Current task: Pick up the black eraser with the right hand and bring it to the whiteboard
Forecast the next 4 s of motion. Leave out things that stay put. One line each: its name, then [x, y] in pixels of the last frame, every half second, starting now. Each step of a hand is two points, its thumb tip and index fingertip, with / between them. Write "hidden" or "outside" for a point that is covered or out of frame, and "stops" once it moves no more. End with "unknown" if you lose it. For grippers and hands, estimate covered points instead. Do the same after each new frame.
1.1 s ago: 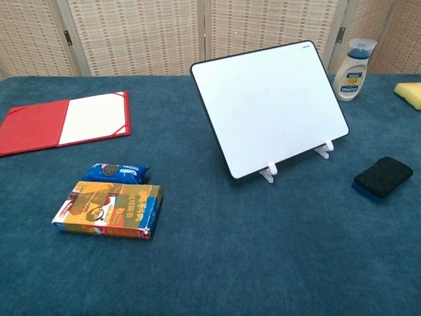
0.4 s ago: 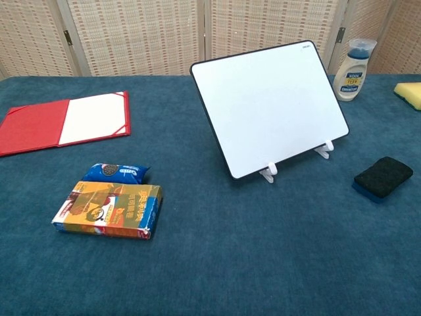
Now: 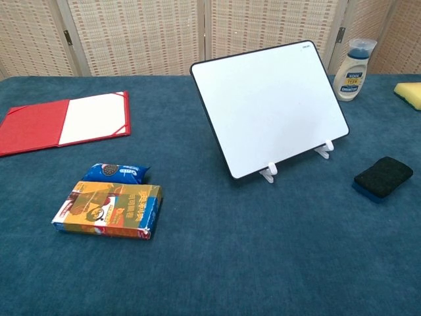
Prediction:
black eraser with blue base: [383, 179] [383, 179] [383, 179] [385, 182] [378, 145] [321, 104] [292, 95] [285, 94] [285, 94]
right robot hand: outside [420, 182]/[384, 146] [415, 192]/[371, 154] [399, 194]/[375, 169] [386, 159]/[369, 132] [326, 120]/[319, 89] [294, 112]/[294, 78] [300, 112]/[311, 67] [320, 113]/[335, 58]

